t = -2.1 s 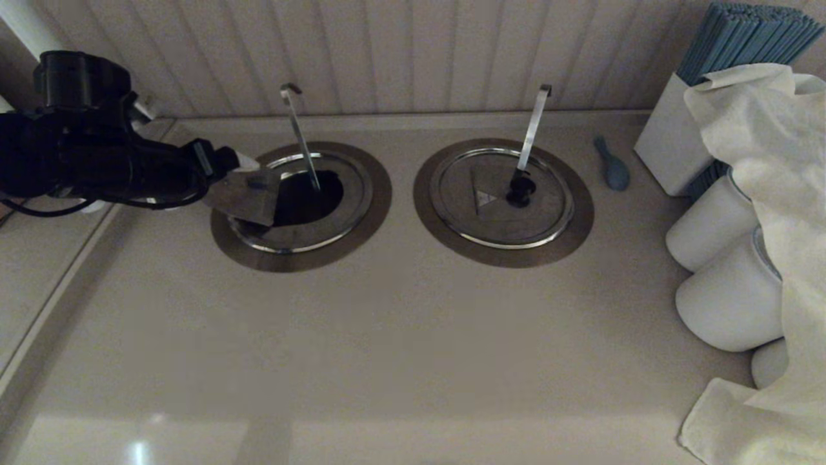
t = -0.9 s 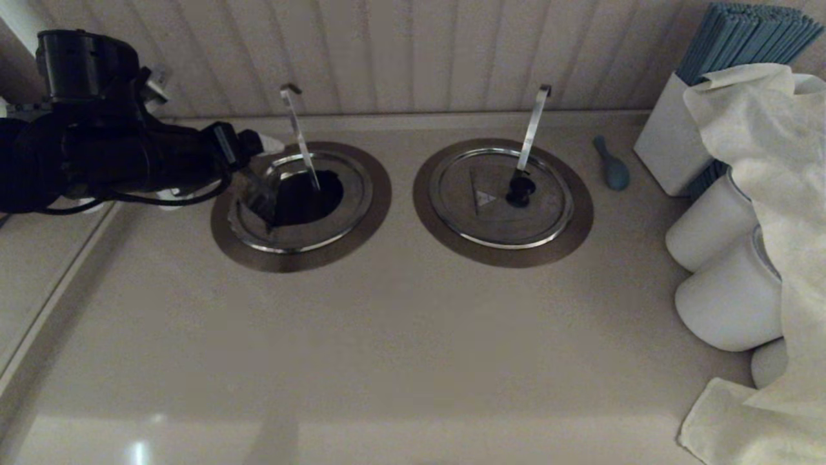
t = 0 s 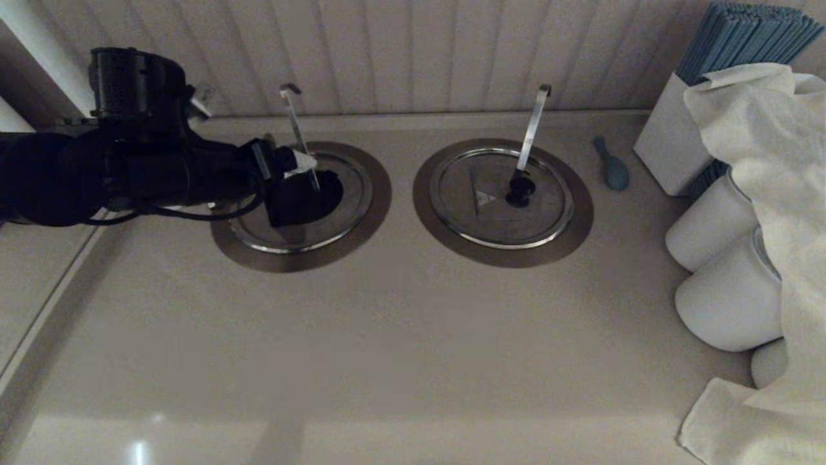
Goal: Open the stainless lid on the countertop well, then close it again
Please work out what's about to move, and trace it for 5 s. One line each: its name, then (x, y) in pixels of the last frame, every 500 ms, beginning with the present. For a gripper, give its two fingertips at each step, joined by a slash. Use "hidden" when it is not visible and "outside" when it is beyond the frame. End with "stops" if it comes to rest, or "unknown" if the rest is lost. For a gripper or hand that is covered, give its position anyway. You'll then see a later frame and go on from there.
hinged stainless lid with black knob: (285, 189) (308, 196) stops
steel ladle with hooked handle: (303, 145) (306, 145) (306, 145) (306, 145) (306, 145) (306, 145) (306, 145) (308, 145) (314, 144) (320, 143) (326, 143)
robot's left gripper: (262, 187)/(316, 163) (275, 192)/(329, 169) (277, 173)/(330, 150) (300, 153)/(350, 139) (294, 151)/(343, 139) (291, 138)/(338, 126) (299, 141)/(345, 127) (307, 141)/(353, 127) (313, 141)/(360, 127) (321, 144)/(368, 130) (325, 145)/(373, 131)

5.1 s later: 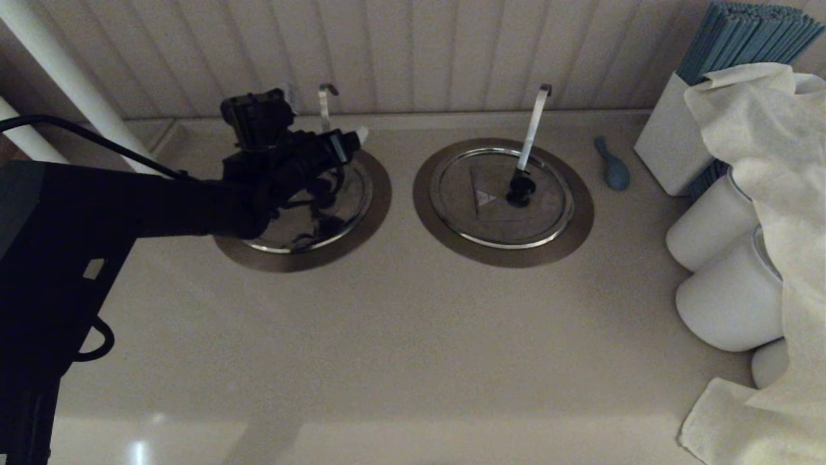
robot's left gripper: (320, 145)/(368, 131) (297, 158)/(347, 148) (244, 141)/(304, 129) (135, 153)/(175, 148) outside outside outside outside stops

